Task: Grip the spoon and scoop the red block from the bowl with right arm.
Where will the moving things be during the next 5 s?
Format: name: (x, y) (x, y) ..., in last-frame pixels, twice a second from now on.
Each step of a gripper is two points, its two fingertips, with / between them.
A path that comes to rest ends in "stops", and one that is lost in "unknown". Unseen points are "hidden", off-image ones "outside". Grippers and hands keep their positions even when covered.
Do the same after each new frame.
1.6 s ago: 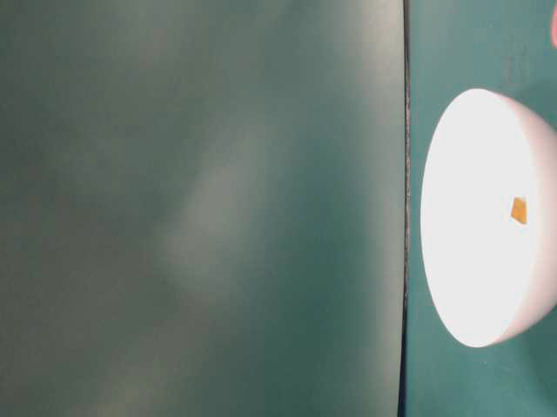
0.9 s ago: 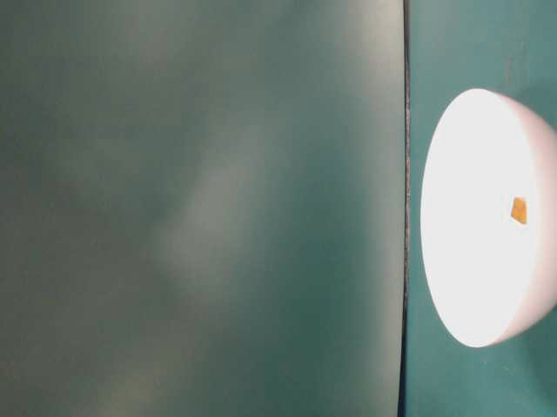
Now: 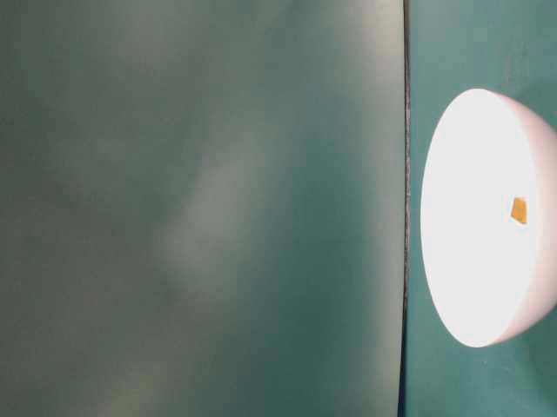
red plastic spoon: hidden hidden hidden hidden (463, 56) (332, 121) (226, 195) (295, 193) (400, 159) (451, 125) (472, 151)
small red block: (524, 211) (524, 211) (524, 211) (524, 211) (524, 211) (524, 211) (524, 211) (524, 211) (524, 211) (524, 211) (523, 236)
robot's right gripper: outside outside outside outside outside outside (130, 81)/(168, 97) (208, 123)/(249, 118) (308, 114)/(322, 100) (354, 99)/(356, 90) (392, 123)/(387, 112)

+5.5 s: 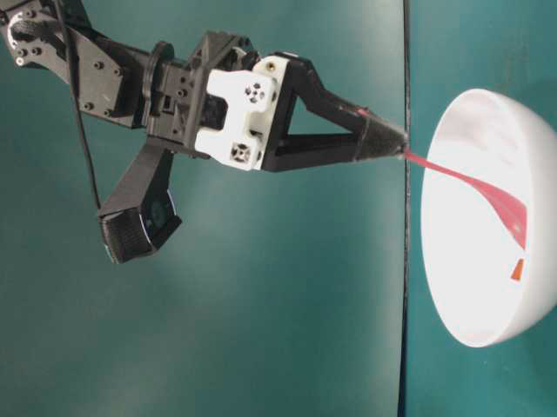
red plastic spoon: (480, 185) (474, 203) (463, 221) (449, 199) (435, 175) (447, 159) (475, 175) (460, 215) (449, 247) (442, 245) (421, 210)
small red block: (525, 272) (516, 287) (503, 303) (516, 266) (536, 229) (528, 248) (522, 261) (501, 296) (486, 323) (475, 323) (446, 290)
white bowl: (493, 217) (493, 221) (493, 225) (494, 218) (494, 218) (494, 218) (493, 217) (491, 228) (487, 239) (485, 233) (489, 218)
robot's right gripper: (400, 156)/(394, 143) (394, 176)/(388, 162) (378, 197)/(374, 181) (350, 169)/(351, 156) (342, 150)/(346, 136) (369, 118)/(368, 105) (394, 156)/(388, 140) (383, 198)/(379, 179) (364, 228)/(362, 207) (366, 212)/(365, 195) (343, 152)/(346, 144)

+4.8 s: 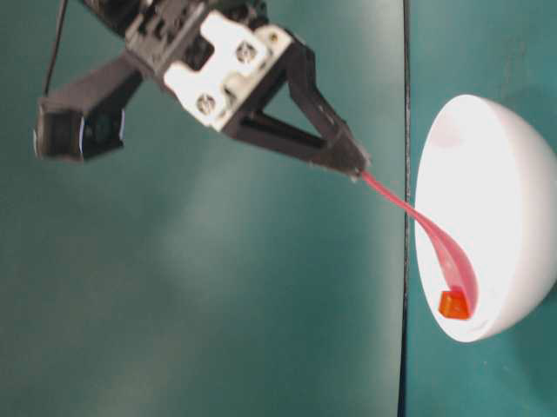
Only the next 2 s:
red plastic spoon: (424, 222) (415, 188) (353, 184) (262, 186) (237, 185)
small red block: (454, 305) (431, 261) (355, 256) (266, 249) (243, 246)
robot's right gripper: (351, 175)/(352, 163) (350, 112)/(353, 108) (324, 102)/(335, 100) (165, 87)/(198, 91) (157, 89)/(191, 93)

